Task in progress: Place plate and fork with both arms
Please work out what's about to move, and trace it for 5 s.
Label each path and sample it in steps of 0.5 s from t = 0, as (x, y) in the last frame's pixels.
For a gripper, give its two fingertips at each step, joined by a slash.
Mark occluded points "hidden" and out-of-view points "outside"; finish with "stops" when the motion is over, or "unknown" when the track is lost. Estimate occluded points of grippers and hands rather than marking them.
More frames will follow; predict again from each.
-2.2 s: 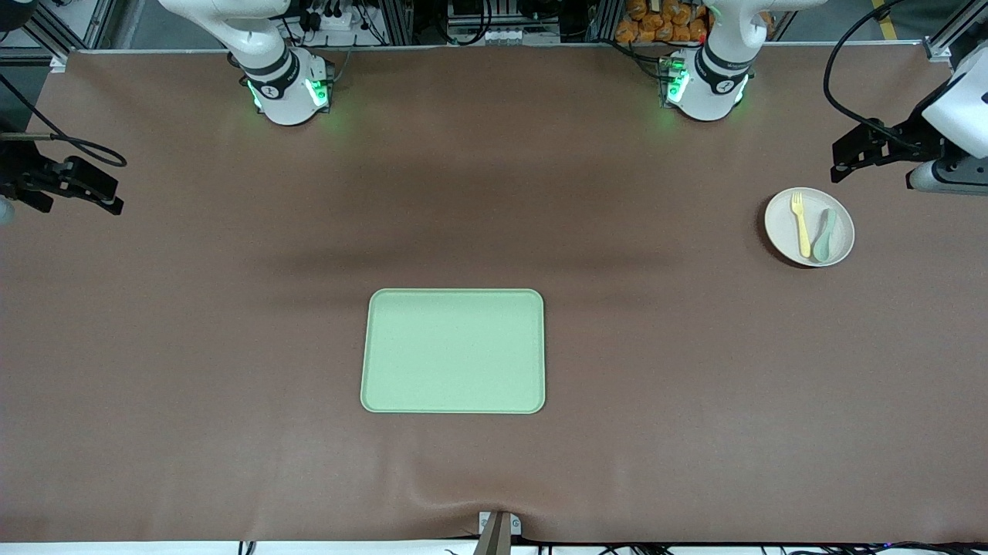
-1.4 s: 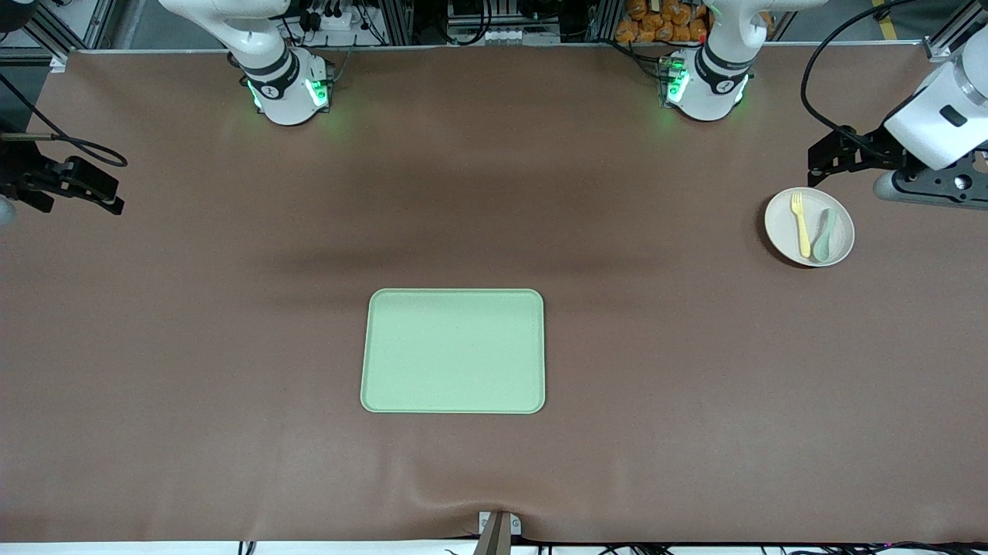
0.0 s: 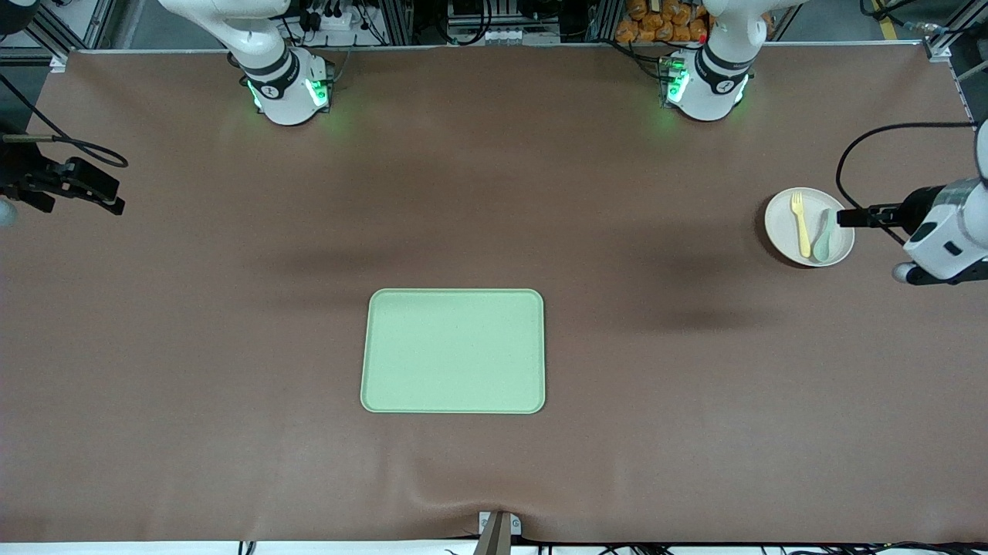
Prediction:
round beige plate: (809, 227) (809, 227) (809, 227) (809, 227) (809, 227) (811, 227) (812, 235) (809, 249) (802, 276) (767, 304) (676, 332)
yellow fork: (801, 224) (801, 224) (801, 224) (801, 224) (801, 224) (804, 224) (804, 233) (801, 248) (788, 277) (753, 306) (664, 335)
pale green spoon: (824, 236) (824, 236) (824, 236) (824, 236) (824, 236) (827, 236) (829, 243) (829, 256) (822, 281) (789, 308) (700, 332)
robot's left gripper: (841, 218)/(894, 212) (845, 229)/(890, 226) (869, 225)/(905, 231) (846, 236)/(880, 244) (839, 233)/(873, 241) (842, 235)/(861, 239) (849, 237)/(852, 238) (853, 254)/(854, 255) (852, 276)/(853, 277) (817, 299)/(818, 299) (723, 321)/(725, 321)

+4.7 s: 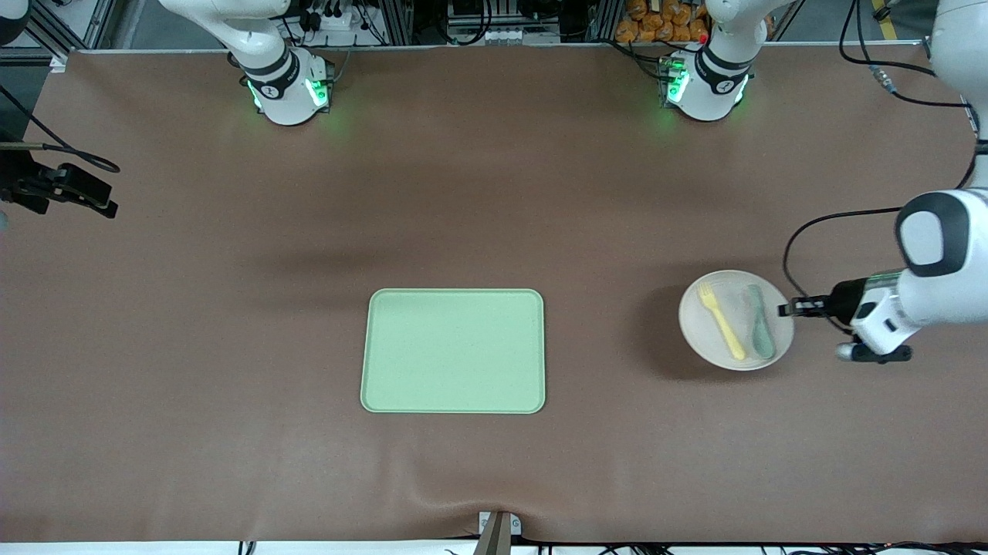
round beige plate: (736, 319) (624, 342) (575, 344) (525, 346) (476, 348) (468, 349) stops
yellow fork: (722, 322) (613, 345) (564, 347) (516, 349) (467, 351) (459, 352) stops
pale green spoon: (760, 322) (649, 341) (598, 341) (548, 342) (498, 342) (488, 343) stops
robot's left gripper: (778, 313)/(780, 313) (668, 325)/(670, 325) (586, 334)/(588, 334) (532, 333)/(533, 332) (513, 327)/(515, 326) (501, 322)/(503, 322) (495, 332)/(509, 326) (496, 345)/(531, 332) (589, 364)/(629, 348) (695, 358)/(739, 345) (762, 322)/(810, 310)
robot's right gripper: (49, 208)/(112, 212) (52, 211)/(115, 215) (54, 210)/(117, 213) (60, 217)/(123, 217) (78, 228)/(137, 226) (118, 254)/(170, 251) (167, 282)/(220, 273) (255, 325)/(306, 309) (332, 369)/(379, 349) (399, 380)/(439, 362) (427, 371)/(457, 356)

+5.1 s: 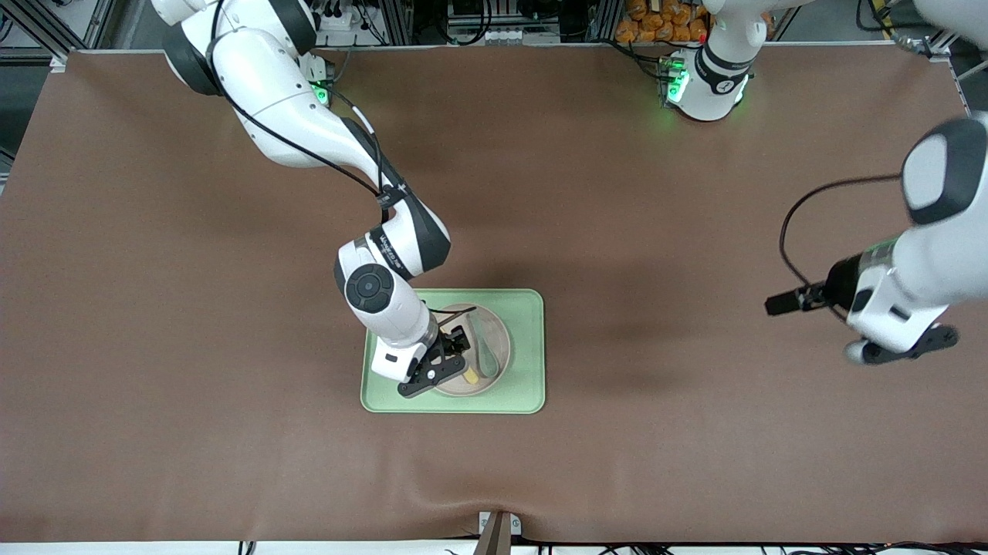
yellow fork: (454, 353) (454, 353) (454, 353) (454, 353) (452, 357) (447, 364) (426, 372) (413, 366) (400, 359) stops
robot's left gripper: (771, 308)/(821, 296) (825, 210)/(891, 203) (874, 169)/(947, 166) (860, 162)/(932, 163) (861, 147)/(932, 152) (856, 150)/(926, 155) (856, 151)/(926, 157) (863, 162)/(934, 168) (863, 162)/(936, 171) (863, 165)/(936, 174) (854, 187)/(923, 196)
robot's right gripper: (429, 371)/(459, 357) (433, 368)/(460, 355) (436, 363)/(461, 350) (440, 358)/(463, 346) (449, 355)/(455, 352) (445, 361)/(451, 358) (419, 373)/(426, 371) (386, 374)/(393, 373) (383, 361)/(389, 360) (389, 351)/(408, 351) (350, 372)/(392, 372)

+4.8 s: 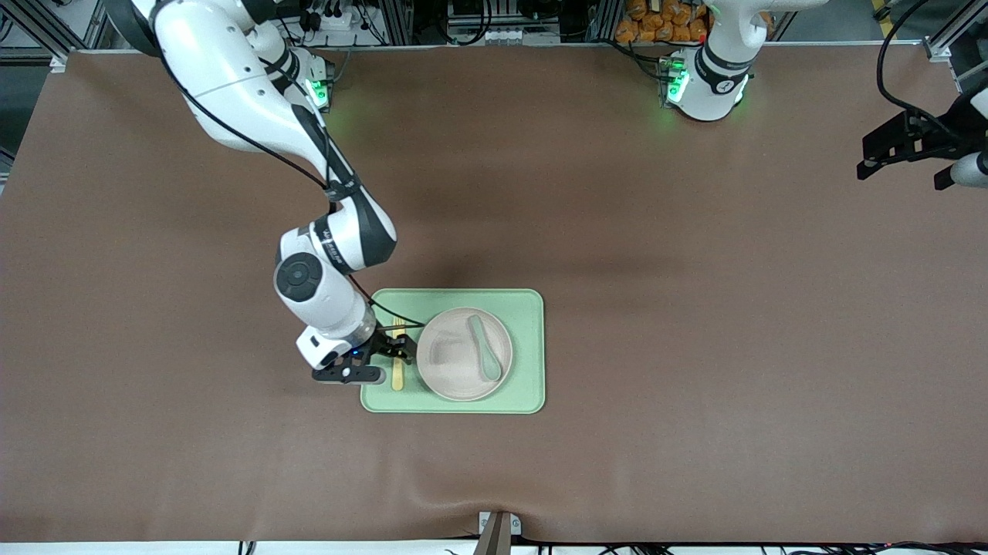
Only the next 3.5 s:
robot's left gripper: (861, 174)/(932, 183) (851, 196)/(919, 204) stops
robot's right gripper: (370, 361)/(407, 361) (305, 384)/(350, 386) (194, 367)/(245, 367) (119, 302)/(179, 302) (63, 244)/(129, 244) (50, 226)/(114, 229) (49, 220)/(115, 222) (61, 235)/(125, 235)

